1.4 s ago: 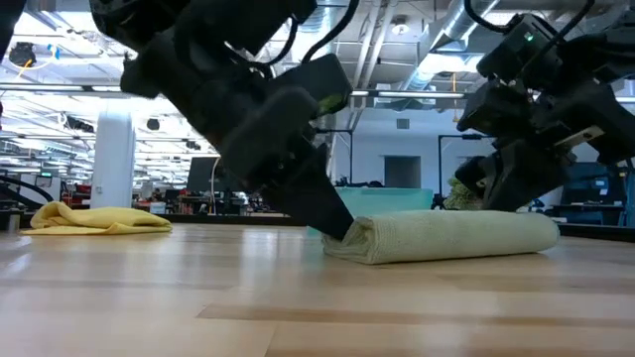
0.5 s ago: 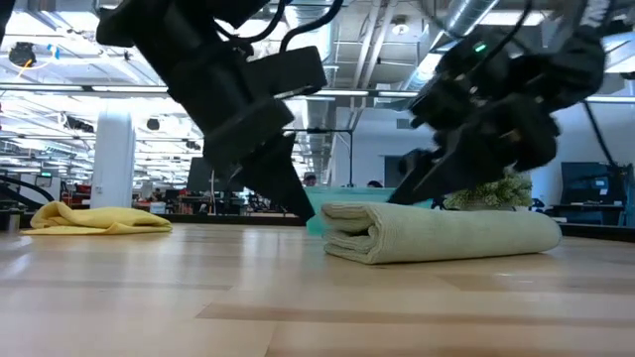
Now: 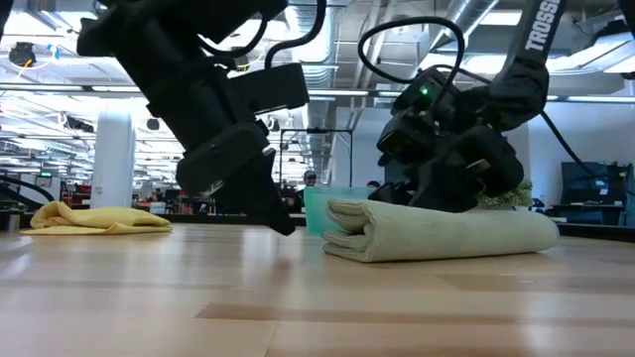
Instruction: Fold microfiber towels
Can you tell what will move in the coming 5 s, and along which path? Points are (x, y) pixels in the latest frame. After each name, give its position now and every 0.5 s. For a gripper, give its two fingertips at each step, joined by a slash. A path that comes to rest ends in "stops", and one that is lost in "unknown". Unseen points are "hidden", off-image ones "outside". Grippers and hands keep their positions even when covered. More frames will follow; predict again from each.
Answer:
pale green towel: (438, 231) (453, 224) (468, 218) (483, 211) (480, 224) (478, 224) (477, 215) (462, 177) (409, 136) (372, 166) (373, 195)
robot's left gripper: (292, 232)/(292, 232) (290, 219)/(290, 219) (293, 216)/(293, 216) (294, 215)/(294, 215) (298, 213)/(298, 213) (298, 214)/(298, 214) (298, 214)/(298, 214) (297, 215)/(297, 215) (298, 215)/(298, 215) (302, 217)/(302, 217) (305, 215)/(305, 215)
robot's right gripper: (409, 240)/(383, 249) (428, 252)/(426, 253) (459, 172)/(455, 173) (468, 168)/(463, 169) (447, 204)/(419, 214) (485, 248)/(446, 257) (472, 249)/(466, 250) (471, 160)/(466, 161) (396, 110)/(395, 111) (360, 151)/(360, 152) (367, 198)/(367, 199)

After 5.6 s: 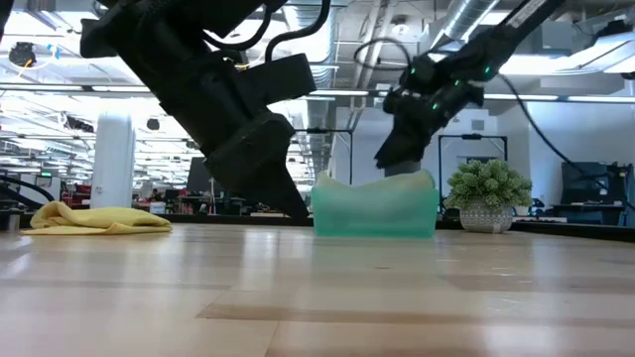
robot's right gripper: (375, 161)/(376, 169) (401, 184)/(401, 185) (392, 197)/(392, 197) (402, 178)/(402, 179) (396, 210)/(396, 210) (380, 162)/(380, 162) (398, 174)/(399, 174) (405, 168)/(405, 170) (405, 213)/(404, 213) (389, 153)/(389, 154) (332, 197)/(333, 197)

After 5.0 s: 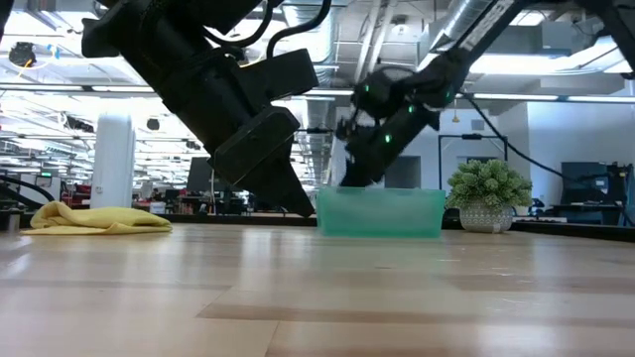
yellow towel: (97, 220) (97, 220) (97, 220) (97, 220) (97, 220) (97, 220) (113, 216) (193, 198) (230, 175) (234, 202) (232, 227)
robot's left gripper: (310, 214)/(310, 214) (310, 214)/(310, 214) (311, 215)/(311, 215) (311, 215)/(311, 215) (252, 180)/(252, 180) (111, 186)/(119, 192) (106, 220)/(122, 232) (171, 224)/(172, 224) (263, 41)/(264, 41) (298, 80)/(308, 72) (246, 169)/(246, 174)
robot's right gripper: (332, 197)/(333, 197) (338, 173)/(338, 174) (352, 181)/(352, 181) (349, 170)/(349, 170) (423, 130)/(422, 131) (540, 197)/(537, 197) (499, 165)/(498, 165) (504, 175)/(504, 174) (499, 185)/(499, 184) (500, 186)/(499, 185) (505, 183)/(504, 183)

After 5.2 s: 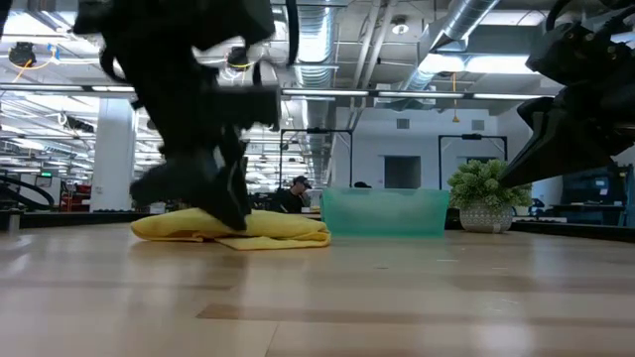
yellow towel: (232, 227) (323, 170) (409, 126) (413, 190) (471, 206) (446, 220) (444, 234) (467, 244) (474, 246) (462, 232) (444, 207)
robot's left gripper: (250, 212)/(245, 226) (286, 194)/(286, 195) (346, 66)/(346, 66) (442, 58)/(443, 56) (374, 158)/(377, 157) (357, 154)/(377, 146) (356, 209)/(372, 209) (342, 151)/(355, 149) (396, 176)/(402, 177) (384, 219)/(384, 219) (355, 68)/(355, 68)
robot's right gripper: (505, 183)/(504, 183) (506, 184)/(505, 184) (508, 186)/(507, 186) (508, 186)/(507, 186) (516, 185)/(515, 185) (527, 189)/(526, 189) (518, 250)/(516, 249) outside outside outside (579, 217)/(575, 217)

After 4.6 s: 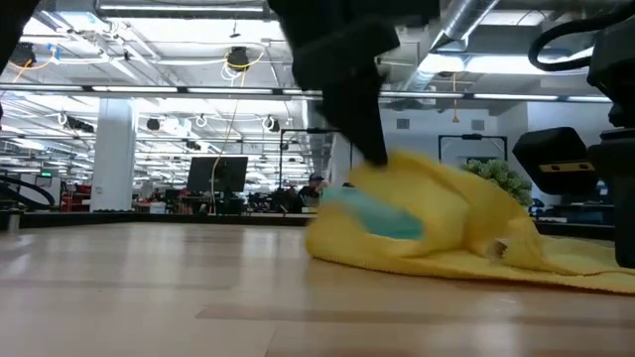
yellow towel: (458, 228) (440, 202) (437, 206) (435, 195) (458, 157) (441, 208) (428, 252) (431, 263) (435, 279) (437, 287) (429, 286)
robot's left gripper: (381, 174)/(381, 174) (353, 71)/(353, 72) (353, 88)/(353, 88) (350, 79)/(350, 79) outside (311, 62)/(311, 62) (309, 170)/(309, 170) (266, 167)/(267, 181) (330, 243)/(333, 247) (363, 202)/(365, 203) (313, 251)/(313, 251)
robot's right gripper: outside (580, 202)/(574, 202) (540, 206)/(501, 221) (487, 218)/(485, 218) outside (515, 127)/(513, 128) (476, 177)/(474, 172) (537, 193)/(521, 194) outside (549, 181)/(532, 180) (498, 251)/(496, 250)

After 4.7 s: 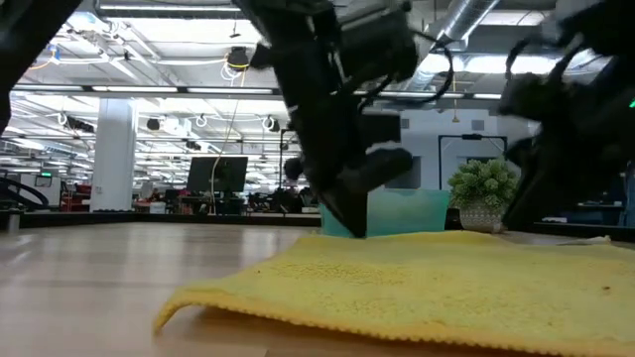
yellow towel: (437, 287) (425, 285) (413, 284) (413, 284) (413, 284) (412, 282) (410, 280) (405, 278) (408, 271) (419, 240) (422, 222)
robot's left gripper: (359, 234)/(360, 235) (302, 226)/(302, 226) (301, 193)/(301, 193) (305, 218)/(305, 218) (291, 214)/(292, 214) (299, 240)/(310, 238) (312, 220)/(313, 220) (312, 195)/(312, 195) (312, 194)/(312, 194) (301, 159)/(301, 159) (302, 146)/(302, 146)
robot's right gripper: (514, 221)/(507, 220) (489, 233)/(488, 232) (529, 216)/(526, 214) (567, 216)/(564, 216) (563, 230)/(559, 232) (567, 239)/(561, 240) (553, 234)/(547, 236) (553, 241)/(549, 242) (540, 246)/(539, 246) (514, 175)/(514, 175) (549, 116)/(549, 116)

